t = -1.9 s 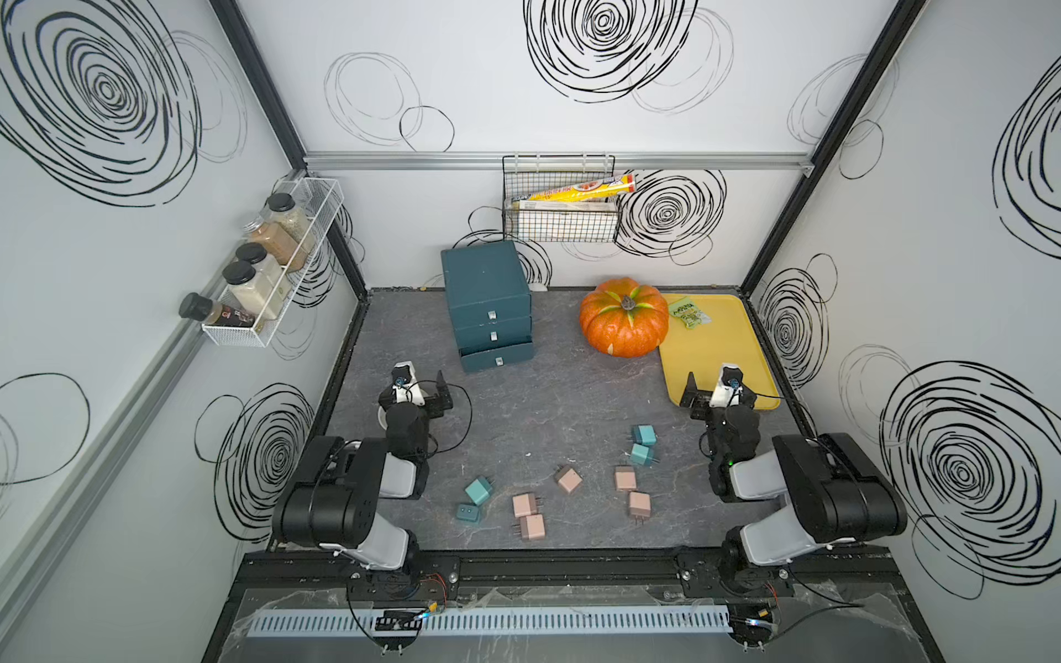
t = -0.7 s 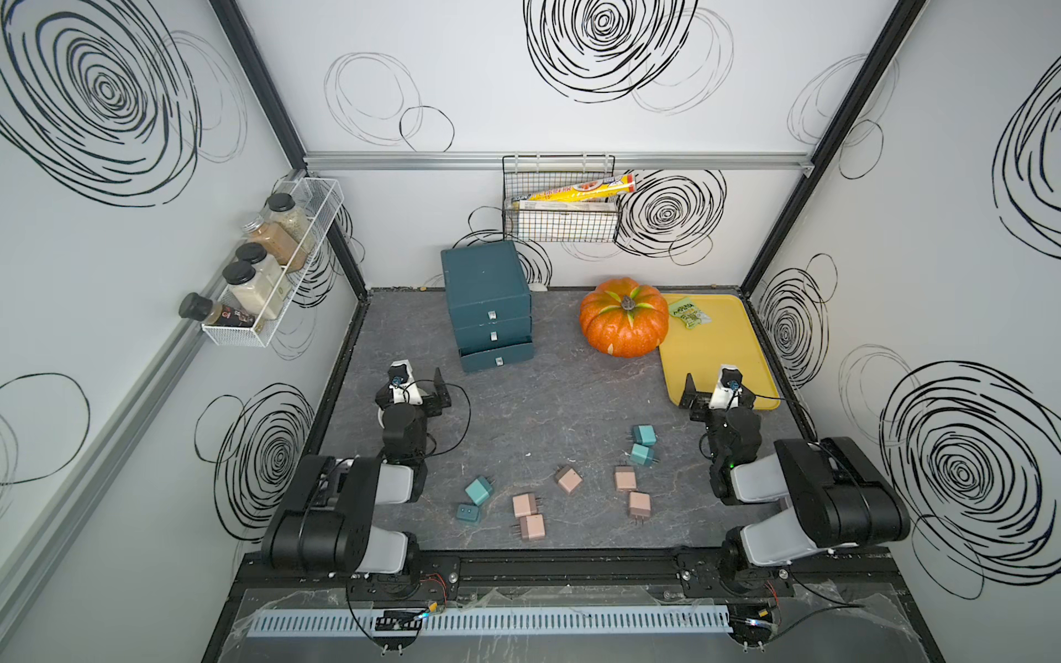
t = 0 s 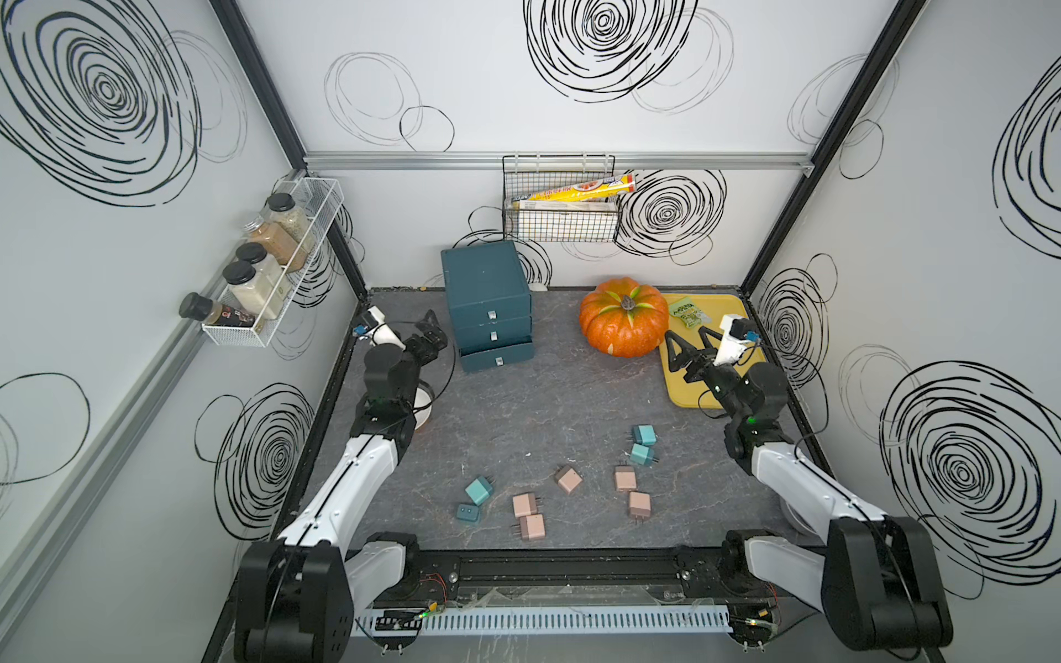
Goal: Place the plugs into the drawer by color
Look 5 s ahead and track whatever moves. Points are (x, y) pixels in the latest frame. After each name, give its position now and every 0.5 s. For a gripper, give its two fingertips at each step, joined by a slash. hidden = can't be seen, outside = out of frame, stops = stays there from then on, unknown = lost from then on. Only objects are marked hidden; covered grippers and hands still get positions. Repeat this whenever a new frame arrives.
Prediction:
teal drawer cabinet: (487, 303) (487, 303) (489, 302) (500, 306) (517, 318) (530, 327) (544, 336) stops
teal drawer: (491, 312) (491, 312) (492, 310) (499, 315) (517, 328) (530, 339) (544, 350) stops
teal drawer: (496, 353) (496, 353) (497, 352) (501, 358) (517, 372) (529, 382) (542, 393) stops
robot's left gripper: (396, 333)/(430, 312) (426, 295)/(452, 276) (447, 291)/(461, 282) (460, 287)/(468, 282) (480, 302)/(490, 298) (502, 326)/(520, 319) (485, 360)/(504, 348) (528, 389)/(535, 376) (545, 374)/(552, 363) (543, 359)/(547, 352) (548, 357)/(549, 356)
robot's right gripper: (667, 333)/(699, 329) (619, 318)/(641, 312) (581, 307)/(600, 301) (556, 289)/(575, 285) (542, 299)/(559, 297) (565, 320)/(583, 320) (569, 327)/(589, 324) stops

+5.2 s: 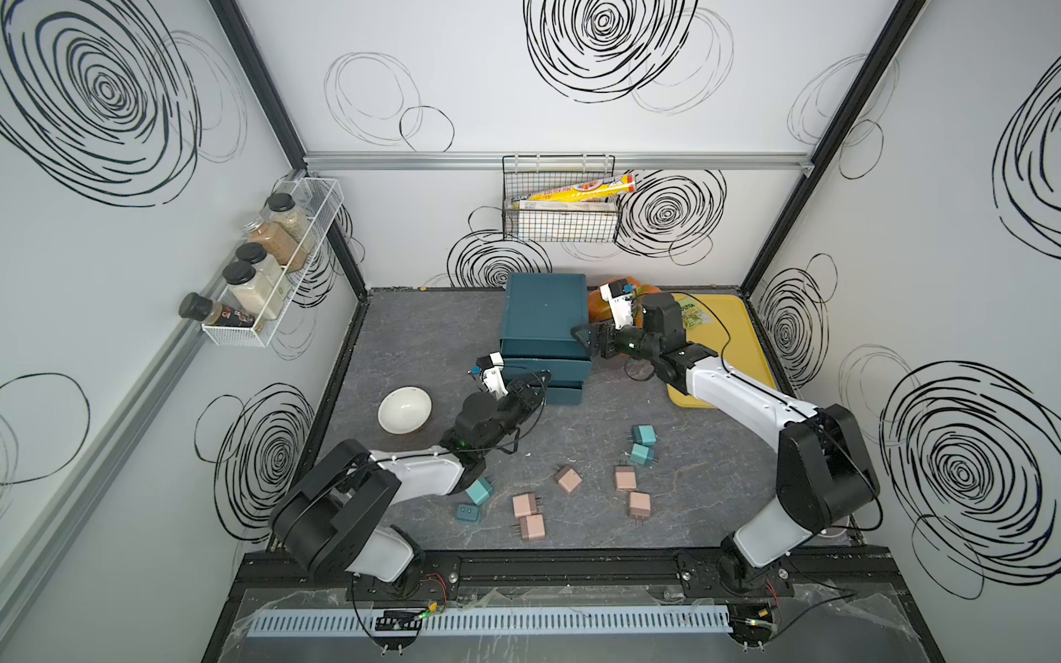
teal plug: (640, 454) (640, 454) (640, 454) (640, 454) (640, 454) (640, 454) (639, 453) (635, 433) (606, 387) (552, 365) (524, 376)
robot's left gripper: (550, 376)/(550, 375) (544, 408)/(545, 407) (535, 418)/(550, 407) (496, 424)/(525, 417) (492, 438)/(525, 439) (494, 448)/(526, 450) (494, 447)/(526, 450) (495, 447)/(526, 450) (497, 444)/(528, 448) (493, 428)/(526, 429) (493, 426)/(526, 427)
robot's right gripper: (571, 333)/(589, 327) (570, 333)/(588, 327) (568, 333)/(587, 327) (595, 346)/(619, 340) (628, 444)/(657, 444) (625, 460)/(654, 459) (628, 456)/(655, 455) (628, 442)/(653, 441) (601, 372)/(626, 367) (535, 374)/(557, 364) (514, 384)/(535, 373)

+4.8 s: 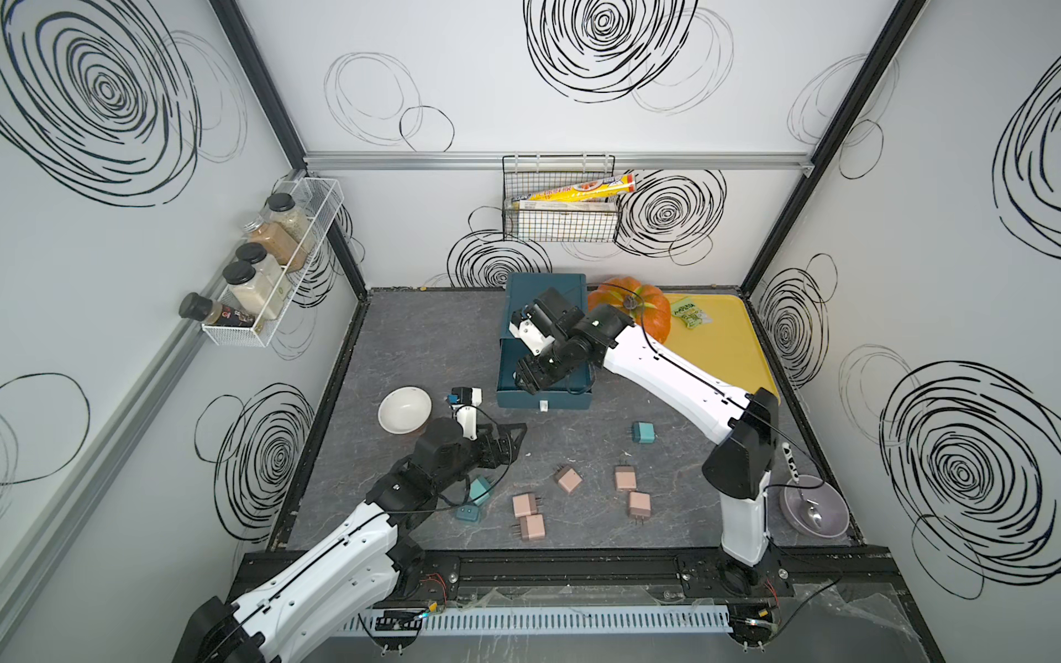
teal plug: (643, 433) (643, 433) (643, 433) (643, 433) (643, 433) (642, 430) (639, 400) (582, 369) hidden hidden hidden
robot's right gripper: (519, 384)/(540, 373) (514, 383)/(539, 369) (522, 374)/(549, 360) (623, 402)/(657, 396) (633, 426)/(664, 426) (632, 428)/(653, 428) (629, 419)/(646, 418) (582, 345)/(597, 339) (507, 376)/(522, 368) (526, 362)/(542, 353) (531, 366)/(548, 357)

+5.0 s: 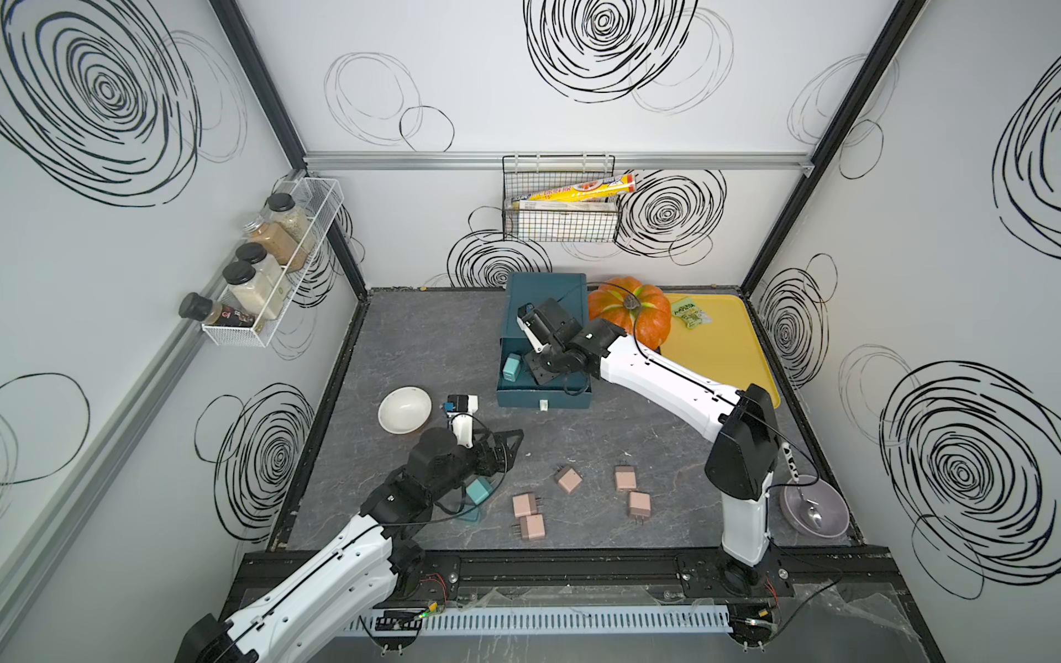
robot's left gripper: (489, 431)/(522, 433) (481, 442)/(518, 440) (461, 482)/(505, 478) (457, 489)/(497, 483) (462, 489)/(493, 484) (464, 479)/(492, 475) (468, 454)/(496, 449) (448, 404)/(479, 395) (538, 356)/(569, 359) (546, 363)/(575, 369) (546, 360)/(583, 366)
robot's right gripper: (530, 366)/(548, 357) (542, 363)/(568, 348) (581, 403)/(604, 385) (582, 409)/(605, 391) (588, 406)/(612, 388) (588, 405)/(613, 388) (590, 402)/(616, 385) (604, 395)/(631, 380) stops

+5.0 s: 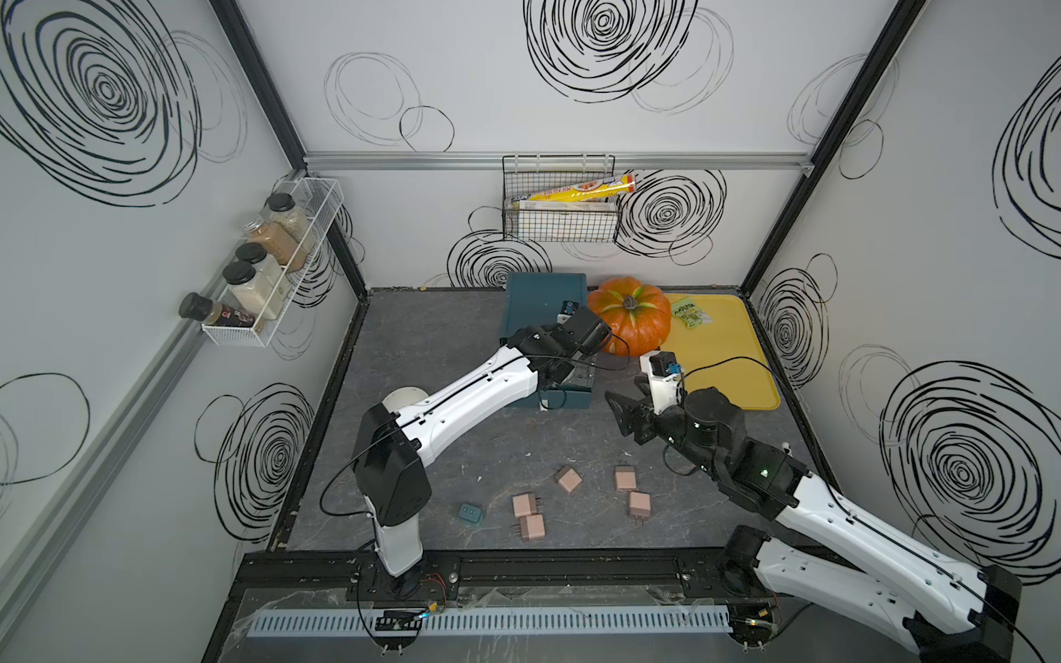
teal plug: (469, 514) (469, 514) (469, 514) (469, 514) (469, 514) (489, 478) (533, 396) (559, 368) (560, 371) stops
robot's left gripper: (546, 360)/(583, 366) (503, 383)/(542, 387) (450, 388)/(487, 378) (432, 363)/(461, 347) (447, 363)/(472, 351) (454, 364)/(478, 353) (459, 374)/(481, 366) (478, 391)/(500, 383) (484, 393)/(507, 386) (484, 393)/(508, 386) (495, 397)/(520, 392)
robot's right gripper: (606, 394)/(634, 380) (589, 409)/(612, 390) (512, 507)/(522, 468) (477, 551)/(486, 509) (465, 533)/(475, 503) (480, 517)/(485, 505) (532, 374)/(539, 368) (551, 374)/(560, 371) (547, 378)/(566, 372) (558, 361)/(580, 352) (563, 369)/(575, 364)

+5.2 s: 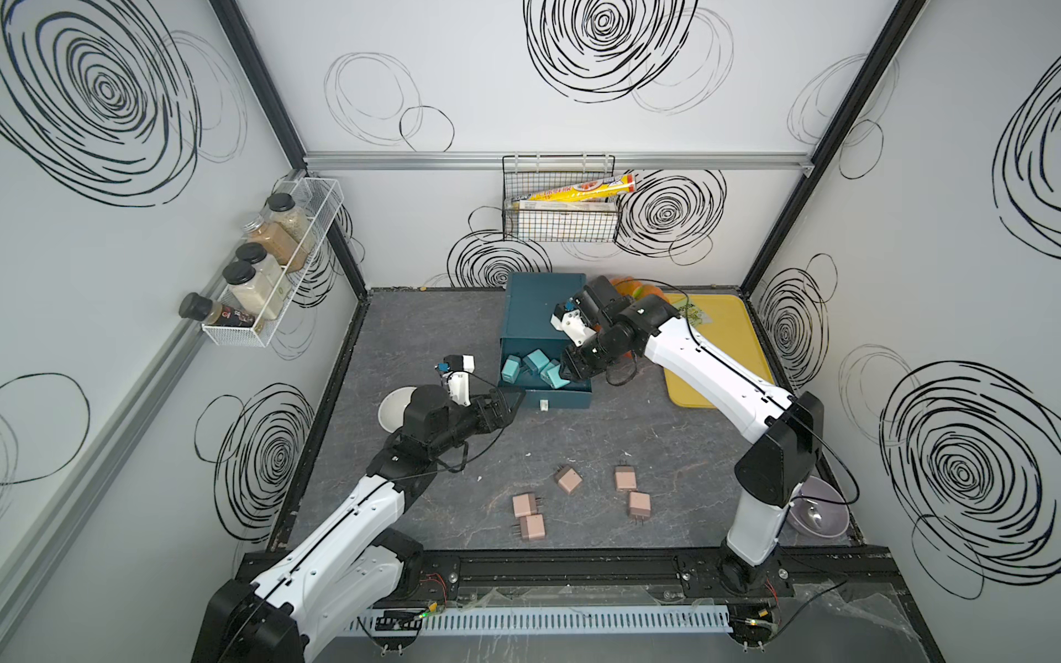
teal drawer: (544, 375) (544, 375) (544, 375) (544, 370) (547, 350) stops
teal plug: (512, 368) (512, 369) (512, 370) (513, 365) (516, 345) hidden hidden hidden hidden hidden hidden
teal plug: (554, 375) (553, 374) (552, 373) (551, 367) (549, 343) hidden hidden hidden hidden hidden hidden
robot's left gripper: (498, 397)/(525, 392) (483, 380)/(515, 373) (483, 331)/(513, 319) (502, 330)/(520, 324) (505, 326)/(519, 323) (500, 330)/(519, 325) (506, 384)/(523, 371) (533, 397)/(544, 383) (540, 387)/(551, 371) (541, 376)/(549, 365) (546, 368)/(547, 367)
robot's right gripper: (561, 375)/(572, 371) (565, 363)/(579, 357) (559, 435)/(571, 424) (555, 404)/(571, 395) (543, 363)/(562, 356) (552, 347)/(573, 340) (589, 302)/(609, 300) (577, 324)/(594, 323) stops

